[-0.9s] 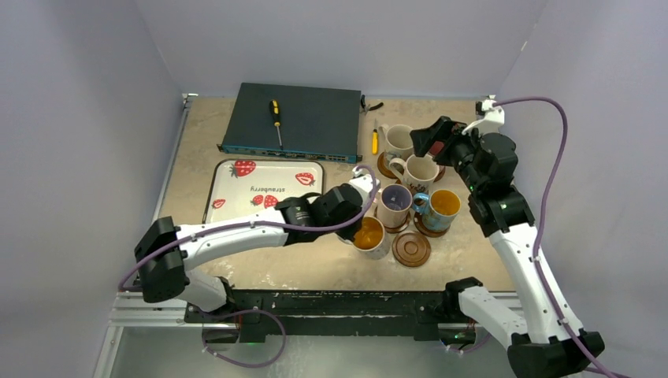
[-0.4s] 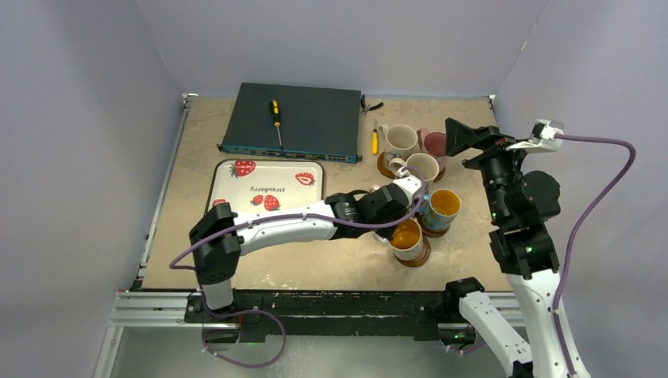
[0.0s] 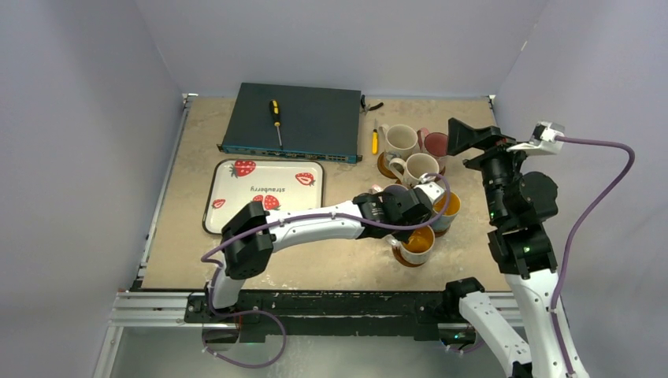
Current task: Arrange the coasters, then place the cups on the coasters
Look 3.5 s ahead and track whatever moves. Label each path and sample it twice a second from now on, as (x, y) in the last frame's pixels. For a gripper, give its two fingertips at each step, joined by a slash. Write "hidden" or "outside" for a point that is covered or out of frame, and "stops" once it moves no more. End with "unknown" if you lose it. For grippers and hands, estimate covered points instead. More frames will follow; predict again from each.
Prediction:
robot's left gripper: (409, 229)/(409, 229) (410, 229)/(410, 229) (410, 229)/(410, 229) (413, 227)/(413, 227) (413, 221)/(416, 225) (412, 214)/(421, 224) (373, 168)/(391, 181) (221, 136)/(249, 132)
robot's right gripper: (457, 121)/(486, 129) (455, 122)/(484, 131) (454, 123)/(483, 131) (454, 123)/(482, 131) (453, 123)/(482, 131) (453, 124)/(483, 132) (463, 127)/(497, 137) (460, 132)/(497, 140)

